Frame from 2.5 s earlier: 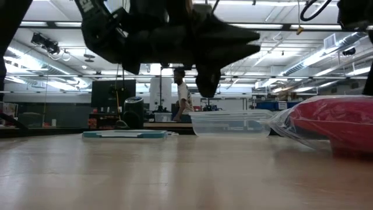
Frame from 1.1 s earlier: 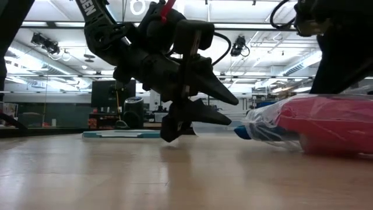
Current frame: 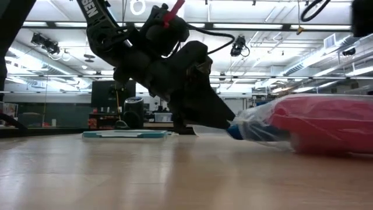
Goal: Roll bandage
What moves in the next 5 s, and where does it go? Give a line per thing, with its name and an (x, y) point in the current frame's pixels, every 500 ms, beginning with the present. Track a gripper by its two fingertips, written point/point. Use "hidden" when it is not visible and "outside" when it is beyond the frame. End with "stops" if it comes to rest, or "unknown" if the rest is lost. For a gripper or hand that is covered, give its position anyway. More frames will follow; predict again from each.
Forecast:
clear plastic bag of bandage rolls: (315, 124) (301, 117) (300, 118) (305, 122) (305, 123) (305, 123) (304, 123) (302, 123) (303, 123) (304, 123) (308, 123)
robot's left gripper: (229, 127)/(233, 119) (229, 126)/(232, 116) (245, 95)/(242, 86) (242, 110)/(237, 115) (240, 106)/(235, 112) (228, 94)/(222, 101) (222, 101)/(213, 114) (227, 115)/(219, 130) (227, 115)/(219, 130) (224, 125)/(223, 127) (228, 126)/(228, 127)
robot's right gripper: outside (333, 126)/(334, 124) (317, 122)/(318, 120) (322, 123)/(323, 122) (328, 125)/(329, 123) (332, 118)/(333, 117) (323, 112)/(324, 112) (315, 100)/(317, 101) (362, 101)/(364, 102) (354, 107)/(356, 109) (356, 104)/(357, 105)

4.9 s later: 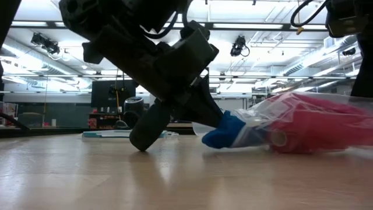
clear plastic bag of bandage rolls: (304, 123) (263, 102) (204, 74) (197, 62) (218, 69) (231, 88) (224, 88) (227, 90) (238, 90) (234, 89) (232, 91)
robot's left gripper: (226, 128)/(226, 128) (240, 65)/(240, 65) (197, 40)/(197, 40) (193, 23)/(193, 23) (205, 34)/(205, 34) (213, 42)/(213, 42) (216, 40)/(216, 40) (215, 40)/(215, 40) (213, 43)/(213, 43) (210, 45)/(210, 45) (214, 41)/(214, 41)
robot's right gripper: (353, 106)/(355, 107) (354, 84)/(354, 84) (295, 56)/(295, 56) outside (211, 4)/(214, 14) (228, 41)/(230, 51) (218, 46)/(218, 49) (226, 44)/(226, 44) (236, 49)/(237, 51) (219, 38)/(221, 49) (217, 45)/(217, 46)

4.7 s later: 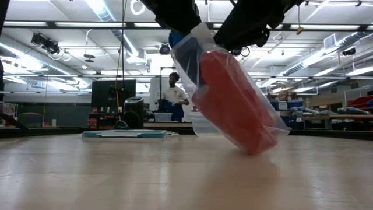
clear plastic bag of bandage rolls: (228, 89) (234, 92) (248, 83) (282, 64) (272, 45) (262, 27) (253, 32) (249, 35) (236, 43) (219, 53) (202, 63)
robot's left gripper: (212, 44)/(212, 44) (215, 39)/(215, 39) (214, 22)/(209, 10) outside (218, 35)/(219, 29) (222, 22)/(224, 12) (223, 18)/(224, 13) (220, 20)/(220, 20) (220, 28)/(220, 28) (219, 31)/(219, 31) (221, 26)/(221, 26)
robot's right gripper: (215, 41)/(217, 50) (219, 44)/(219, 45) (240, 43)/(240, 43) (285, 13)/(285, 13) (277, 2)/(277, 2) outside outside outside outside outside (225, 37)/(225, 37)

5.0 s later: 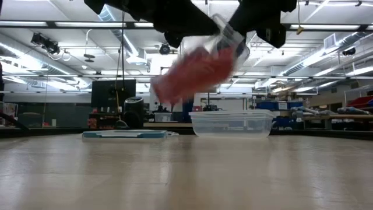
clear plastic bag of bandage rolls: (202, 63) (206, 54) (210, 61) (206, 63) (184, 42) (200, 70) (203, 77) (209, 78) (213, 72) (219, 70) (226, 69)
robot's left gripper: (221, 26)/(221, 26) (225, 16)/(225, 16) (219, 30)/(219, 30) (217, 35)/(217, 35) (217, 34)/(217, 34) (215, 39)/(215, 39) (213, 44)/(213, 44) (213, 44)/(213, 44) (217, 37)/(217, 37) (218, 34)/(218, 34) (218, 32)/(218, 32)
robot's right gripper: (225, 37)/(225, 37) (232, 30)/(232, 30) (238, 12)/(238, 12) (247, 29)/(247, 29) (229, 53)/(229, 53) (237, 27)/(237, 28) (254, 20)/(254, 20) (243, 28)/(243, 28) (233, 32)/(233, 32) (221, 45)/(221, 45) (228, 15)/(228, 15)

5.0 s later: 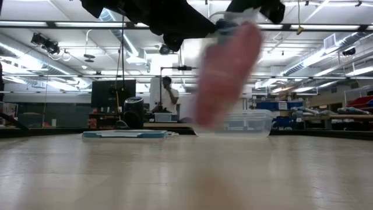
clear plastic bag of bandage rolls: (226, 69) (209, 67) (211, 63) (202, 54) (189, 46) (195, 44) (202, 43) (226, 41) (254, 38) (222, 41) (198, 44)
robot's left gripper: (218, 32)/(218, 32) (217, 31)/(217, 31) (219, 27)/(219, 27) (219, 23)/(219, 23) (221, 19)/(221, 19) (225, 12)/(225, 12) (225, 9)/(225, 9) (224, 3)/(224, 3) (224, 1)/(224, 1) (223, 5)/(223, 5) (223, 5)/(223, 5)
robot's right gripper: (228, 15)/(228, 15) outside/(255, 1) outside/(252, 10) (261, 20)/(247, 29) (251, 9)/(237, 19) outside/(221, 7) (236, 11)/(228, 21) outside outside/(270, 7) (257, 5)/(261, 18) (256, 16)/(261, 28)

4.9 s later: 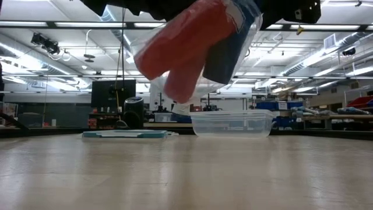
clear plastic bag of bandage rolls: (197, 44) (201, 45) (204, 45) (212, 46) (228, 47) (230, 47) (228, 46) (225, 41) (218, 33) (223, 30) (235, 25)
robot's left gripper: (223, 4)/(223, 4) (223, 5)/(223, 5) (224, 3)/(224, 3) outside outside outside outside outside outside outside outside
robot's right gripper: (254, 17)/(259, 28) (270, 26)/(275, 36) (252, 9)/(258, 23) outside/(265, 5) outside outside outside outside outside outside outside

